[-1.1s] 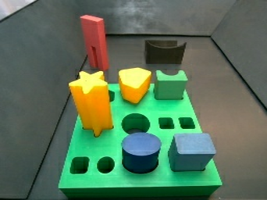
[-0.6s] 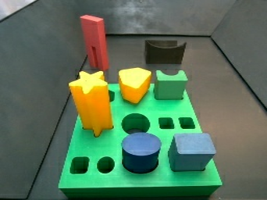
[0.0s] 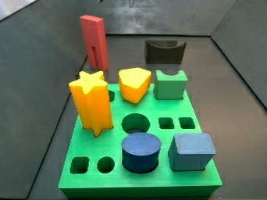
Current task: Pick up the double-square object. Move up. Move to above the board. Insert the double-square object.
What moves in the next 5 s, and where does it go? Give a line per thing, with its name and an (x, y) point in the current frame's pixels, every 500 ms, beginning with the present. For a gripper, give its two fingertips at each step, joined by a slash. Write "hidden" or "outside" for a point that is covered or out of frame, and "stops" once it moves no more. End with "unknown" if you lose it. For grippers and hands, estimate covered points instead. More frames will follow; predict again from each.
red double-square block: (95, 43) (95, 43) (95, 43) (95, 42) (96, 42) (96, 42) (96, 42) (95, 41) (95, 36) (93, 23) (92, 10)
gripper: (131, 7)/(104, 3) (118, 18)/(94, 11) (108, 21)/(84, 14) (106, 28)/(83, 21) (108, 36)/(86, 28) (108, 37)/(86, 29) (101, 34)/(92, 31) (101, 35)/(92, 31) (101, 28)/(91, 24) (98, 9)/(88, 6) outside

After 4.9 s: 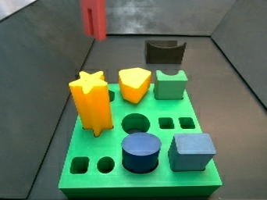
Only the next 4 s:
red double-square block: (93, 12) (91, 1) (109, 5) (127, 9) (146, 13) (163, 33) (180, 54) (193, 72) (190, 79)
gripper: outside outside outside outside outside (181, 12)/(153, 13) (200, 49)/(172, 50) (208, 65)/(181, 66) (203, 72)/(178, 73)

